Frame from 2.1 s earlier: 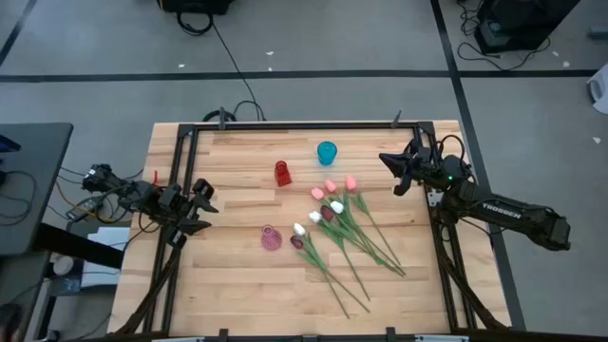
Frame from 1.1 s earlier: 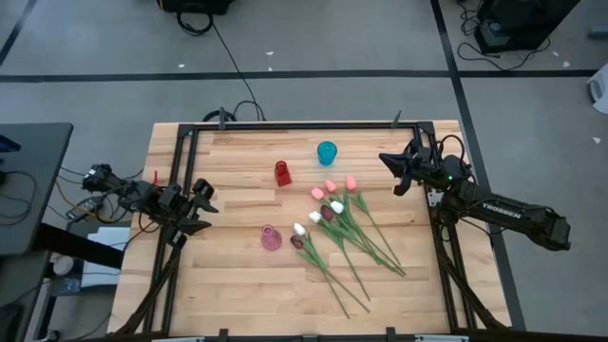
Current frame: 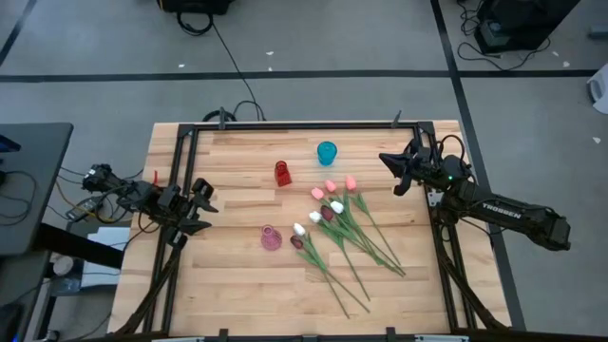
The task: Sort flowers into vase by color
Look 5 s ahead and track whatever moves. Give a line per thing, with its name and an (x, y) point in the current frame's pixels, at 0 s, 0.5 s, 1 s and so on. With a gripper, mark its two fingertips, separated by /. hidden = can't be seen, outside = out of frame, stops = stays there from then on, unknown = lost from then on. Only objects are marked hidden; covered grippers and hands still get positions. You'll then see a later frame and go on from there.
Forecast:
pink tulip: (368, 215) (368, 215) (368, 215) (368, 215) (368, 215) (368, 215) (368, 215) (361, 210) (331, 187) (309, 163) (294, 138)
robot's left gripper: (218, 212)/(211, 224) (217, 213)/(209, 224) (216, 206)/(210, 218) (224, 174)/(227, 182) (236, 186)/(240, 196) (245, 193)/(249, 202) (246, 195)/(250, 204) (247, 199)/(250, 209) (239, 192)/(242, 203) stops
robot's right gripper: (379, 155)/(379, 154) (382, 152)/(382, 151) (382, 159)/(382, 158) (367, 168)/(368, 167) (358, 171)/(359, 169) (367, 200)/(371, 194) (370, 220)/(374, 214) (372, 220)/(373, 218) (347, 197)/(347, 197) (299, 163)/(299, 163) (284, 141)/(284, 141)

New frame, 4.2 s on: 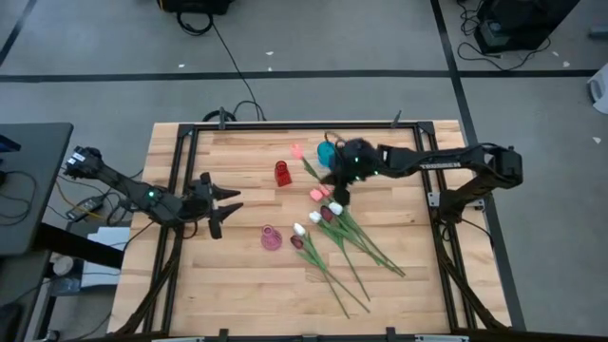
pink tulip: (318, 178) (303, 153) (288, 128) (291, 139) (294, 149) (296, 156) stops
pink tulip: (349, 219) (349, 219) (349, 219) (349, 219) (349, 219) (349, 219) (349, 219) (349, 219) (349, 219) (352, 211) (344, 187)
robot's right gripper: (320, 182)/(320, 182) (291, 151)/(291, 151) (285, 139)/(285, 139) (281, 149)/(281, 148) (304, 166)/(305, 158) (341, 193)/(344, 187) (346, 217)/(348, 211) (348, 218)/(352, 210) (345, 216)/(348, 209) (350, 215)/(352, 213) (344, 195)/(344, 195)

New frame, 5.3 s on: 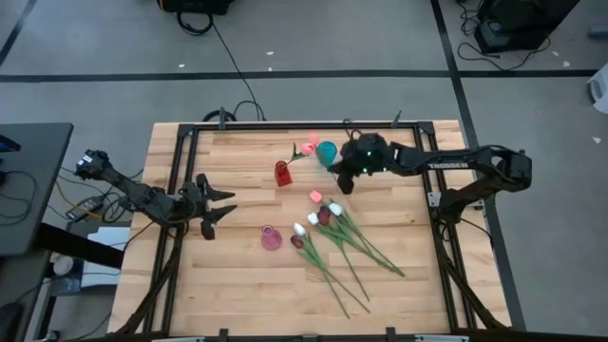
pink tulip: (327, 163) (301, 110) (274, 101) (267, 116) (269, 125) (268, 132) (265, 137) stops
robot's right gripper: (327, 170)/(327, 170) (300, 121)/(300, 121) (274, 112)/(273, 111) (269, 127)/(268, 127) (271, 134)/(271, 133) (282, 143)/(280, 135) (308, 124)/(309, 116) (339, 183)/(341, 176) (357, 225)/(359, 219) (360, 236)/(363, 228) (363, 244)/(367, 237)

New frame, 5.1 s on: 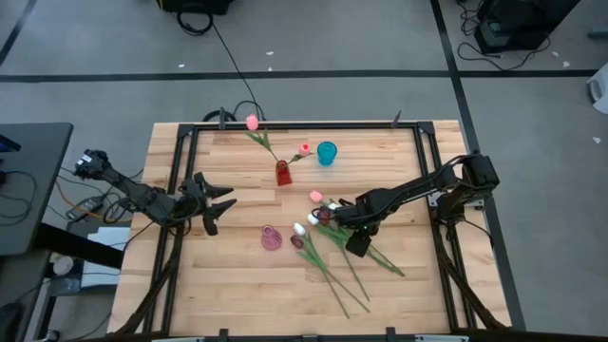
pink tulip: (346, 225) (344, 221) (341, 201) stops
white tulip: (361, 237) (361, 227) (350, 192) (344, 152) (337, 112) (337, 112) (337, 122) (337, 132) (331, 147) (323, 150) (319, 145)
robot's right gripper: (362, 244)/(366, 236) (363, 230)/(363, 229) (346, 195)/(346, 194) (327, 161)/(327, 160) (328, 118)/(328, 117) (334, 108)/(335, 107) (325, 124)/(325, 123) (333, 144)/(335, 138) (346, 172)/(348, 165) (346, 202)/(348, 195) (351, 207)/(353, 202)

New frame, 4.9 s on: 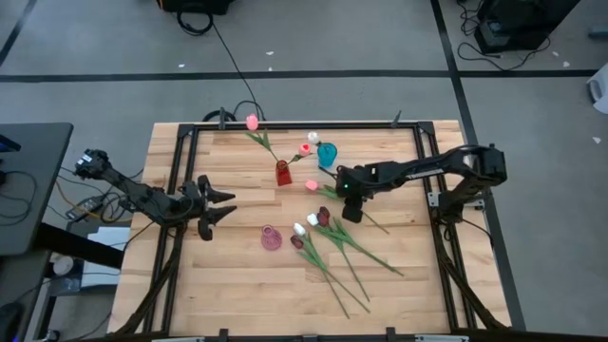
pink tulip: (341, 201) (339, 201) (336, 201) (333, 202) (333, 202) (321, 201) (308, 200) (295, 199) (294, 194) (293, 187) (284, 182)
robot's left gripper: (235, 197)/(236, 207) (236, 203)/(235, 214) (237, 202)/(238, 214) (237, 203)/(238, 215) (237, 198)/(238, 209) (238, 189)/(241, 199) (256, 187)/(259, 198) (289, 183)/(292, 194) (296, 189)/(297, 200) (300, 182)/(302, 193) (302, 191)/(302, 192)
robot's right gripper: (346, 204)/(348, 198) (352, 209)/(352, 207) (348, 203)/(348, 203) (342, 206)/(342, 203) (340, 207)/(341, 203) (322, 206)/(322, 206) (295, 191)/(295, 190) stops

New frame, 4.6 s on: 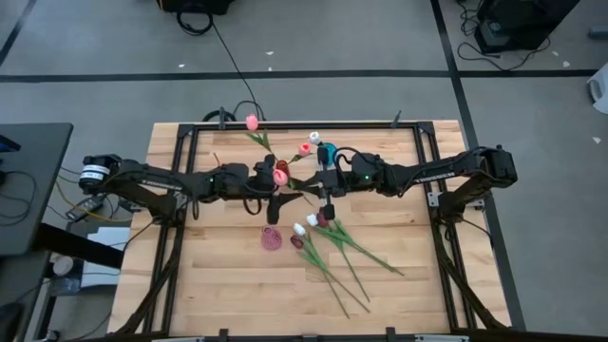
pink tulip: (293, 185) (282, 181) (274, 174) (277, 159) (277, 155) (279, 153) (279, 154) (277, 162) (271, 171) (260, 169) (260, 169)
robot's left gripper: (301, 181)/(302, 192) (301, 192)/(301, 192) (277, 174)/(277, 174) (278, 155)/(278, 155) (277, 153)/(277, 153) (283, 155)/(283, 155) (277, 158)/(280, 165) (263, 171)/(266, 180) (253, 180)/(255, 190) (238, 187)/(240, 197) (233, 190)/(234, 200)
robot's right gripper: (293, 187)/(293, 187) (294, 193)/(293, 191) (307, 205)/(306, 198) (313, 202)/(313, 195) (319, 206)/(319, 200) (317, 207)/(316, 201) (318, 209)/(318, 203) (331, 210)/(332, 204) (346, 234)/(347, 228) (357, 245)/(360, 239) (354, 244)/(357, 240)

